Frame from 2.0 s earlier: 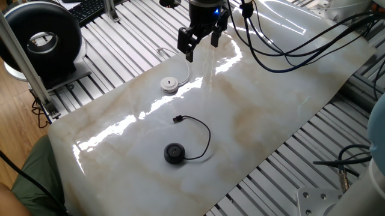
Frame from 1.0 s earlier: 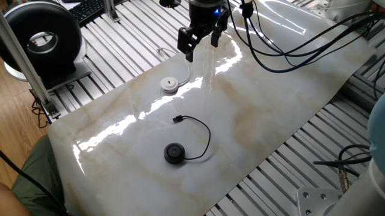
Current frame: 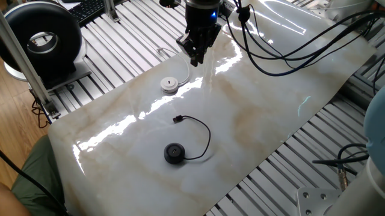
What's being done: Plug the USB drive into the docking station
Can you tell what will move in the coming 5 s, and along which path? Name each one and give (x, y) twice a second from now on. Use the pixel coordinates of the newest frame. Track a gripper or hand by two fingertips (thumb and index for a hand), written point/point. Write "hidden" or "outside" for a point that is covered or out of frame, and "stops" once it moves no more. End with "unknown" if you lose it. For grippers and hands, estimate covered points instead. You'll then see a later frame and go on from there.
black USB hub with cable: (180, 148) (180, 148) (177, 147) (163, 142) (159, 142) (173, 141) (170, 141) (171, 142) (171, 143) (171, 143) (174, 143)
human hand: outside (15, 177)/(12, 165) (163, 144)/(160, 137) (160, 135)/(173, 134) (179, 127)/(185, 126) (198, 137)/(202, 141) (198, 131)/(202, 134) (202, 128)/(205, 133) (201, 129)/(204, 133) (202, 131)/(205, 133) (208, 133)/(211, 133)
gripper: (196, 64)/(197, 64) (194, 68)/(195, 68) (190, 76)/(190, 76) (195, 79)/(196, 79) (202, 78)/(203, 77) (204, 78)/(204, 77) (203, 77)/(203, 77) (208, 82)/(209, 81) (210, 89)/(210, 89) (184, 107)/(185, 107) (174, 109)/(174, 109)

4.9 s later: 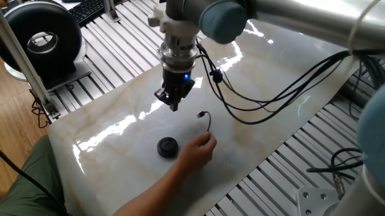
human hand: (208, 133)/(211, 134) (205, 132)/(209, 131) (202, 131)/(206, 129) (200, 130)/(203, 127) (198, 129)/(201, 126) (197, 129)/(201, 126) (197, 129)/(201, 126) (198, 129)/(201, 126) (198, 128)/(201, 126) (197, 124)/(200, 122) (196, 117)/(199, 115)
gripper: (174, 110)/(174, 110) (183, 106)/(183, 106) (206, 102)/(206, 102) (217, 112)/(217, 112) (205, 119)/(206, 118) (199, 113)/(199, 112) (194, 107)/(199, 102) (191, 104)/(198, 97) (186, 103)/(197, 94) stops

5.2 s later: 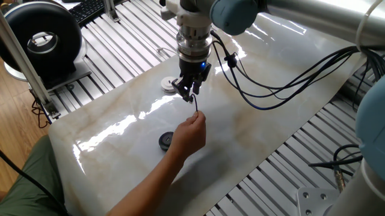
black USB hub with cable: (174, 136) (175, 136) (175, 136) (175, 136) (176, 135) (175, 134) (174, 131) (173, 130) (172, 129) stops
human hand: (196, 113)/(200, 111) (196, 113)/(200, 110) (196, 113)/(199, 110) (192, 116)/(193, 113) (161, 125)/(156, 120) (112, 117)/(106, 113) stops
gripper: (186, 100)/(195, 94) (186, 101)/(194, 96) (189, 102)/(193, 99) (191, 101)/(191, 101) (190, 100)/(190, 99) (186, 92)/(186, 91) (183, 83)/(183, 83) (183, 82)/(183, 81) (174, 76)/(174, 76) (168, 75)/(169, 74) (167, 75)/(167, 75)

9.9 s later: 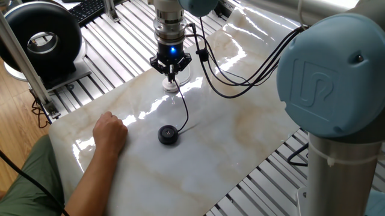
gripper: (171, 80)/(172, 80) (172, 80)/(172, 80) (171, 80)/(172, 80) (171, 80)/(171, 80) (170, 81)/(171, 80) (170, 81)/(170, 81) (170, 81)/(170, 81) (165, 80)/(176, 78) (163, 80)/(175, 77) (160, 75)/(171, 73) (159, 71)/(167, 69)

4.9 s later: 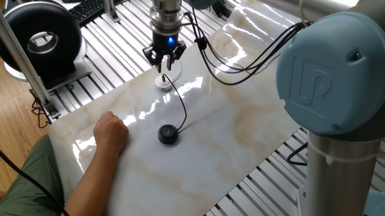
gripper: (159, 71)/(167, 69) (169, 64)/(170, 63) (182, 62)/(182, 62) (192, 68)/(196, 66) (191, 73)/(201, 67) (194, 74)/(201, 69) (193, 73)/(198, 69) (191, 72)/(195, 69) (191, 72)/(194, 70) (184, 76)/(193, 71) (191, 74)/(195, 72)

